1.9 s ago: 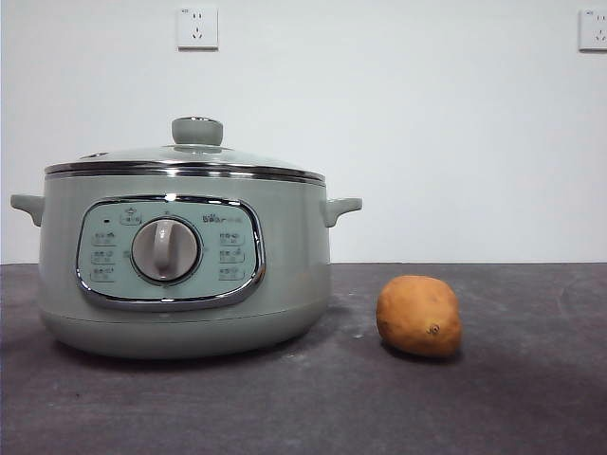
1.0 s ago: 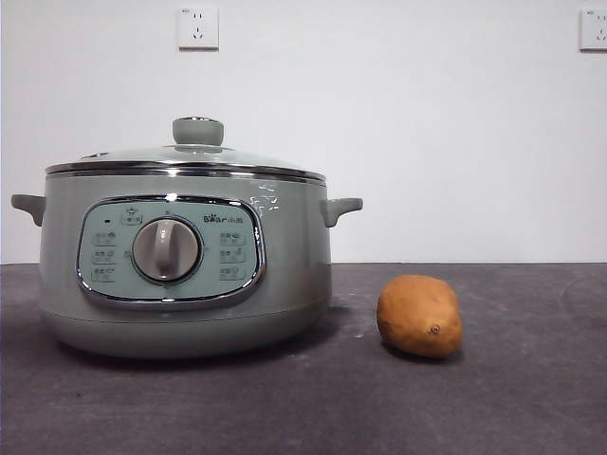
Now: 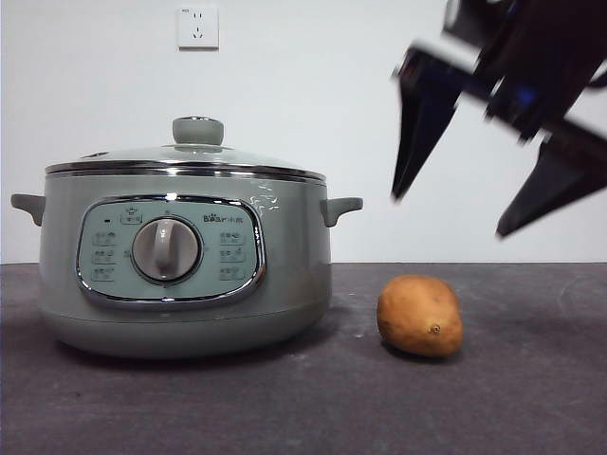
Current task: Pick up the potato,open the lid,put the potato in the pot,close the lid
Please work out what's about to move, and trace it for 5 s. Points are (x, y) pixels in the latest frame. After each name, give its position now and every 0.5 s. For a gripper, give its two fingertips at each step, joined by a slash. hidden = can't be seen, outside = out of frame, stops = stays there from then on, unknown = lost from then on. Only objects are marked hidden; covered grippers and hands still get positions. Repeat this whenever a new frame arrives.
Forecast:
orange-brown potato: (419, 317) (423, 317) (464, 214) (524, 139) (535, 129) (448, 38) (279, 90) hidden hidden hidden hidden
glass pot lid with knob: (186, 158) (186, 158) (186, 158) (186, 158) (186, 158) (166, 94) hidden hidden hidden hidden (117, 34)
left gripper: outside outside (92, 32)/(123, 0) (170, 102)/(210, 85) (180, 139)/(230, 137) (156, 66)/(210, 66) outside outside outside outside outside
right gripper: (396, 198)/(499, 235) (383, 276)/(474, 294) (414, 203)/(506, 213) (469, 130)/(571, 137) (479, 121)/(582, 128) (410, 26)/(488, 45) (242, 75)/(314, 97) (179, 193)/(246, 206) (167, 227)/(247, 235) (179, 136)/(259, 147) outside

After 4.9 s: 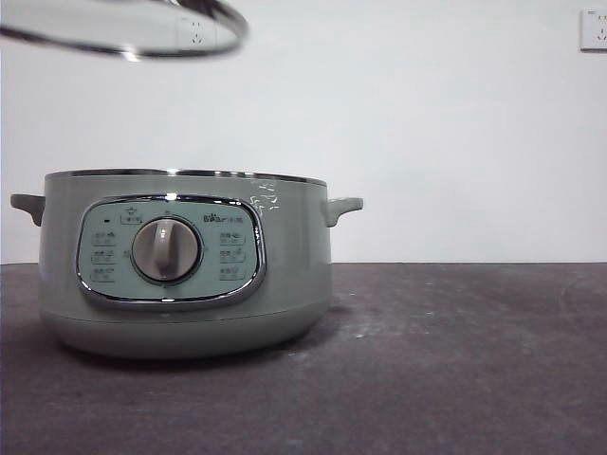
glass pot lid with knob: (109, 19) (150, 92) (177, 141) (181, 149) (184, 155) stops
left gripper: outside outside (172, 117)/(226, 121) (176, 129)/(229, 133) (177, 138)/(230, 141) (174, 121)/(227, 120) outside outside (8, 11)/(28, 0) outside outside

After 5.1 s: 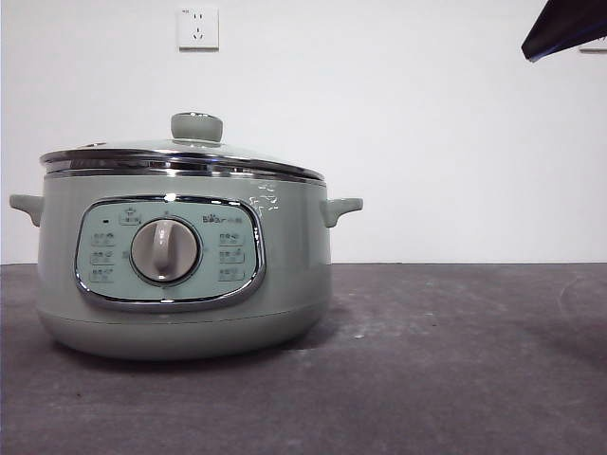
right gripper: (523, 50)/(531, 61) (523, 50)/(531, 61) (523, 50)/(531, 61) (559, 39)/(567, 49) outside outside outside outside outside outside outside

